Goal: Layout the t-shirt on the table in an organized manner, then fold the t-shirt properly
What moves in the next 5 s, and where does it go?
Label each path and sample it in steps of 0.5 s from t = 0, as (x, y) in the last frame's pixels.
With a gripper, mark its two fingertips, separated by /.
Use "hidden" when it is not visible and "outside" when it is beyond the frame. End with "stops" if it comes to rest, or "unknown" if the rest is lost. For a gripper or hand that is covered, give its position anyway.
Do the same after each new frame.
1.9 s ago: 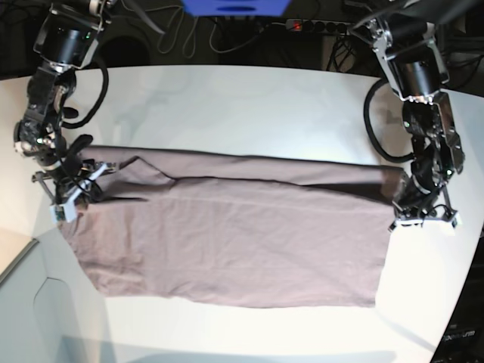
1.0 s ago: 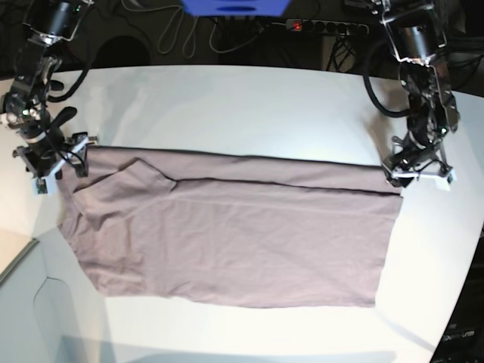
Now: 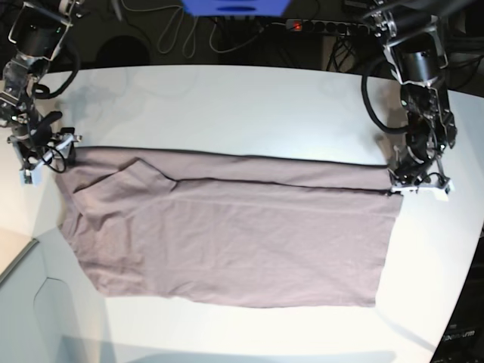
mauve t-shirt: (227, 229) (227, 228) (226, 220) (224, 223) (224, 218) (225, 223) (227, 244) (229, 265) (209, 337) (205, 337) (216, 240)
robot's left gripper: (398, 181)/(397, 182) (398, 178)/(397, 179) (404, 165)/(403, 166) (414, 217)/(413, 218) (419, 222)/(418, 223) (431, 166)/(430, 167) (439, 194)/(438, 195) (412, 307)/(411, 308) outside outside (399, 225)/(398, 226)
robot's right gripper: (72, 162)/(53, 161) (71, 160)/(58, 158) (63, 139)/(62, 139) (42, 195)/(41, 196) (41, 202)/(39, 203) (49, 145)/(47, 146) (50, 167)/(49, 168) (51, 294)/(49, 295) outside outside (62, 187)/(61, 187)

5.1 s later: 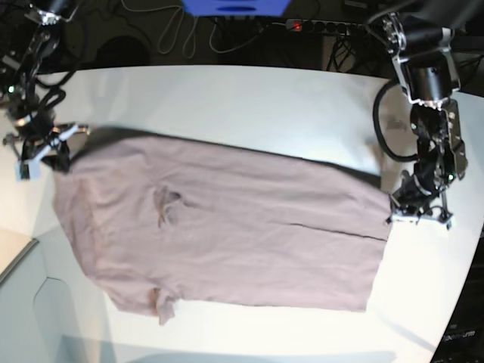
mauve t-shirt: (218, 225) (226, 194) (229, 173) (232, 164) stops
robot's left gripper: (400, 215)/(399, 216) (412, 143)/(411, 144) (414, 118)/(413, 119) (424, 109)/(423, 110) (429, 104)/(418, 115) (446, 121)/(435, 132) (463, 162)/(444, 187) (447, 214)/(424, 236) (425, 222)/(399, 237) (420, 214)/(393, 227) (399, 222)/(398, 223)
robot's right gripper: (65, 171)/(64, 171) (63, 110)/(62, 110) (66, 87)/(64, 87) (66, 85)/(64, 85) (68, 78)/(57, 79) (45, 100)/(24, 98) (51, 177)/(29, 175) (102, 232)/(82, 232) (108, 220)/(89, 218) (107, 219)/(91, 217) (105, 217)/(94, 216)

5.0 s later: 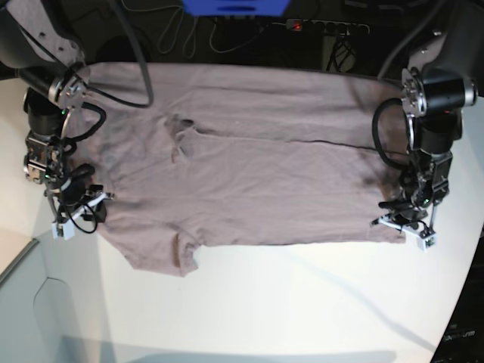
mauve t-shirt: (231, 161) (231, 160) (231, 156) (231, 137) (229, 132) stops
robot's left gripper: (399, 222)/(398, 223) (397, 226)/(397, 227) (394, 215)/(393, 216) (408, 199)/(407, 200) (401, 173)/(401, 174) (417, 166)/(407, 173) (428, 191)/(418, 199) (422, 189)/(413, 198) (409, 193)/(399, 201) (413, 202)/(403, 210) (411, 196)/(401, 203)
robot's right gripper: (104, 217)/(95, 216) (95, 221)/(94, 221) (82, 218)/(81, 218) (79, 176)/(78, 176) (84, 144)/(83, 144) (85, 143)/(84, 143) (87, 138)/(82, 139) (88, 144)/(74, 146) (85, 154)/(69, 156) (81, 166)/(61, 169) (81, 172)/(59, 175)

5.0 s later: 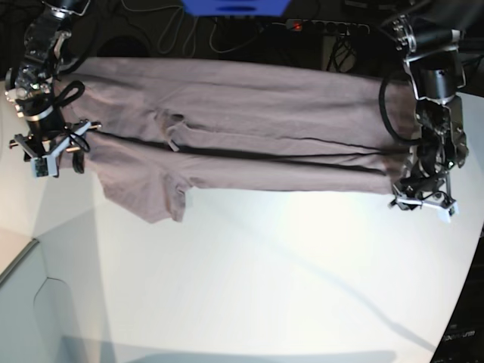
mauve t-shirt: (230, 129) (230, 129) (230, 129) (230, 129) (230, 129) (230, 129) (231, 131) (233, 133) (235, 152) (236, 156) (234, 149)
robot's left gripper: (412, 198)/(402, 206) (413, 191)/(404, 199) (415, 190)/(405, 197) (409, 193)/(408, 193) (409, 193)/(408, 193) (409, 193)/(408, 193) (409, 193)/(408, 193) (407, 202)/(406, 202) (406, 238)/(405, 239) (408, 257)/(407, 258) (407, 237)/(406, 238)
robot's right gripper: (81, 171)/(59, 174) (81, 180)/(57, 183) (80, 190)/(55, 193) (107, 198)/(84, 203) (127, 191)/(105, 197) (124, 205)/(102, 211) (124, 196)/(102, 201) (124, 199)/(122, 200) (111, 240)/(110, 240) (95, 244)/(93, 245) (97, 218)/(96, 219)

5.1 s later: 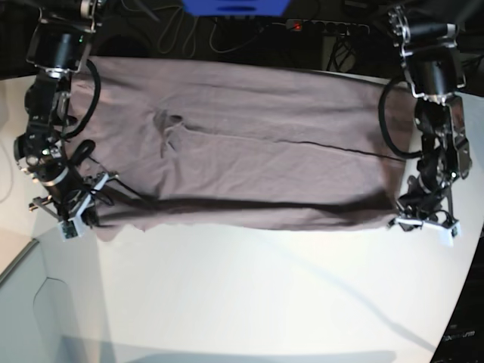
mauve t-shirt: (234, 147) (236, 137) (233, 128) (234, 126) (234, 123) stops
robot's left gripper: (406, 226)/(405, 227) (409, 218)/(408, 219) (417, 194)/(416, 195) (423, 181)/(422, 182) (429, 182)/(428, 182) (431, 186)/(430, 187) (424, 169)/(423, 169) (424, 170)/(423, 170) (424, 174)/(423, 174) (423, 173)/(422, 174) (423, 167)/(422, 168)
robot's right gripper: (95, 221)/(94, 221) (97, 182)/(95, 183) (102, 148)/(100, 149) (103, 132)/(101, 132) (96, 127)/(94, 127) (91, 145)/(90, 145) (92, 130)/(91, 131) (90, 139)/(89, 139) (82, 142)/(81, 142) (83, 131)/(81, 131) (92, 115)/(91, 115)

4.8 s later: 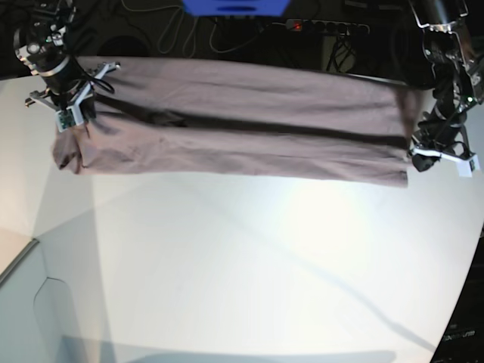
mauve t-shirt: (234, 120) (234, 120) (234, 120) (234, 120) (234, 120) (234, 120) (234, 120) (234, 121) (243, 127) (234, 129) (219, 128)
robot's left gripper: (422, 167)/(421, 167) (425, 168)/(424, 168) (419, 153)/(418, 154) (421, 148)/(409, 156) (423, 145)/(404, 158) (421, 140)/(403, 155) (406, 142)/(392, 153) (396, 150)/(394, 152) (411, 166)/(409, 167) (396, 194)/(394, 195) (301, 181)/(299, 181)
robot's right gripper: (92, 116)/(91, 116) (93, 117)/(91, 118) (95, 113)/(93, 114) (95, 113)/(93, 113) (94, 122)/(77, 128) (115, 120)/(98, 125) (116, 111)/(100, 116) (106, 122)/(90, 127) (116, 127)/(99, 132) (126, 125)/(110, 128) (127, 127)/(111, 131)

